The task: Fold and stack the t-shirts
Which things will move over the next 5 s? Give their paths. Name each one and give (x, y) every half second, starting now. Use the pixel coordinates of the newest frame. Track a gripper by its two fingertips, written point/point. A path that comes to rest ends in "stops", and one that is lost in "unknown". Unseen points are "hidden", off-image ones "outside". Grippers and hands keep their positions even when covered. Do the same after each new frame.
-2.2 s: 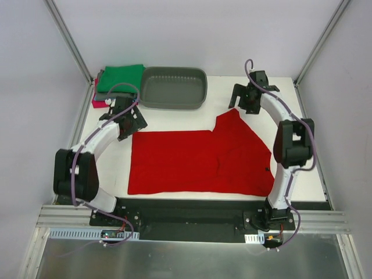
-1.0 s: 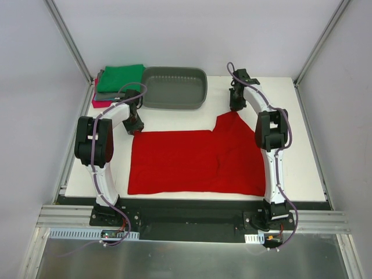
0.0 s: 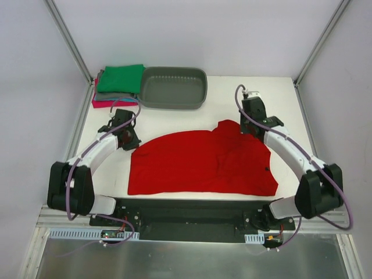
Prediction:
red t-shirt: (205, 162) (203, 166) (203, 168) (204, 170) (204, 171) (204, 171) (204, 171) (198, 171) (195, 173) (193, 173) (192, 174)
robot's left gripper: (137, 145)/(137, 145) (135, 146)/(135, 146) (134, 145)/(134, 145) (132, 150)/(132, 150) (133, 158)/(135, 157) (125, 164)/(142, 154) (146, 166)/(162, 159) (135, 170)/(153, 163) (132, 171)/(150, 163) stops
robot's right gripper: (246, 127)/(246, 127) (258, 139)/(258, 139) (260, 144)/(260, 144) (256, 157)/(256, 157) (256, 173)/(257, 173) (244, 166)/(262, 172) (226, 159)/(243, 160) (219, 166)/(235, 166) (217, 186)/(231, 181) (211, 178)/(226, 177) (208, 182)/(222, 183)

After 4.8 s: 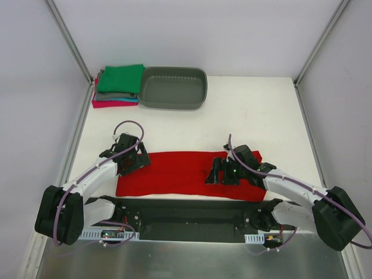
red t-shirt: (192, 174) (191, 174) (202, 160) (208, 140) (214, 128) (217, 125) (217, 126) (218, 126) (218, 126) (218, 127) (219, 130)
robot's left gripper: (131, 171)/(149, 163) (130, 170)/(148, 162) (141, 173)/(158, 165) (165, 174)/(181, 168) (198, 177)/(216, 173) (218, 182)/(236, 180) (217, 178)/(234, 179) (181, 168)/(198, 168) (189, 173)/(193, 173) (192, 174)/(192, 174) (192, 180)/(192, 180)
robot's right gripper: (205, 182)/(220, 183) (217, 180)/(233, 183) (229, 148)/(243, 159) (230, 112)/(242, 121) (223, 87)/(234, 96) (220, 79)/(230, 88) (234, 73)/(250, 78) (235, 139)/(248, 142) (229, 163)/(240, 171) (227, 170)/(239, 179) (228, 176)/(239, 184)

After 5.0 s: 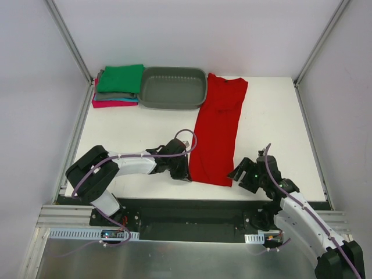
red t-shirt: (219, 130) (219, 130) (220, 136) (218, 151) (220, 142) (221, 137) (221, 133) stops
robot's left gripper: (192, 180)/(192, 180) (195, 182)/(195, 182) (196, 189)/(196, 189) (191, 202)/(191, 202) (196, 179)/(196, 179) (200, 150)/(200, 150) (200, 138)/(200, 138) (200, 135)/(200, 135) (187, 136)/(204, 139) (169, 160)/(186, 161) (169, 161)/(186, 162)
robot's right gripper: (228, 176)/(239, 184) (226, 180)/(235, 186) (229, 188)/(230, 188) (229, 206)/(229, 206) (232, 191)/(233, 191) (238, 162)/(238, 162) (239, 145)/(239, 145) (238, 140)/(238, 140) (231, 131)/(249, 136) (213, 149)/(228, 150) (211, 121)/(228, 121)

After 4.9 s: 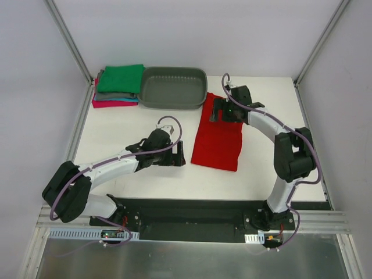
red t-shirt: (221, 132) (221, 132) (221, 132) (221, 132) (221, 133) (214, 146) (210, 158) (209, 165) (208, 165) (209, 159) (210, 155)
robot's left gripper: (168, 161)/(185, 162) (184, 159)/(197, 159) (195, 161)/(201, 160) (198, 162)/(198, 162) (198, 163)/(198, 163) (190, 177)/(190, 177) (181, 176)/(181, 176) (177, 178)/(177, 178) (178, 170)/(178, 170) (184, 145)/(184, 145) (189, 133)/(189, 133)
robot's right gripper: (211, 120)/(227, 120) (224, 157)/(241, 158) (230, 167)/(245, 173) (228, 168)/(242, 174) (232, 167)/(237, 169) (230, 181)/(230, 181) (225, 195)/(225, 195) (224, 198)/(224, 198) (225, 193)/(225, 193) (231, 167)/(231, 167) (235, 154)/(235, 154)

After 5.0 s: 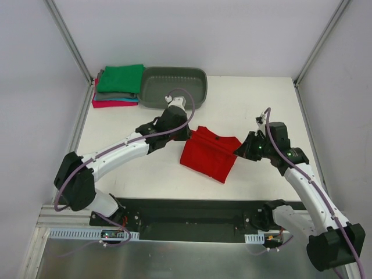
red t-shirt: (210, 155) (216, 150) (218, 149) (218, 149) (218, 147) (217, 149) (215, 162) (214, 177) (214, 177) (215, 174) (215, 174)
robot's left gripper: (190, 132)/(190, 132) (198, 126)/(199, 126) (193, 125)/(210, 124) (187, 149)/(203, 149) (190, 149)/(204, 151) (202, 144)/(215, 145) (195, 174)/(208, 179) (199, 166)/(213, 174) (197, 155)/(212, 160) (196, 155)/(210, 159) (183, 154)/(198, 158)
robot's right gripper: (235, 153)/(235, 153) (240, 142)/(240, 142) (234, 127)/(248, 133) (211, 133)/(223, 140) (208, 119)/(218, 126) (206, 120)/(215, 128) (197, 142)/(207, 148) (210, 145)/(224, 149) (220, 155)/(235, 163) (219, 153)/(233, 159) (240, 156)/(255, 164)

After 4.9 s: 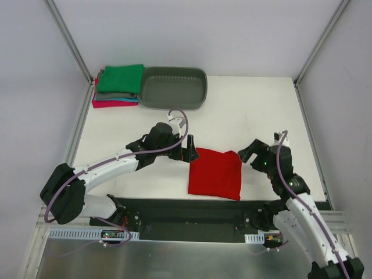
red t-shirt: (215, 174) (215, 174) (217, 174) (202, 159) (183, 139) (168, 114) (156, 84) (146, 69) (139, 66) (131, 68) (123, 69)
robot's left gripper: (183, 152)/(199, 156) (189, 168)/(204, 170) (202, 171)/(202, 171) (190, 159)/(190, 159) (172, 133)/(172, 133) (157, 106)/(157, 106) (150, 77)/(150, 77) (135, 54)/(135, 54) (136, 54)/(137, 54) (120, 64)/(120, 64) (109, 66)/(110, 66)
robot's right gripper: (240, 152)/(255, 159) (241, 163)/(255, 171) (241, 164)/(256, 172) (244, 164)/(258, 173) (244, 161)/(259, 169) (246, 161)/(263, 168) (250, 159)/(267, 166) (253, 158)/(270, 166) (254, 159)/(271, 168) (256, 160)/(273, 169) (256, 162)/(273, 171)

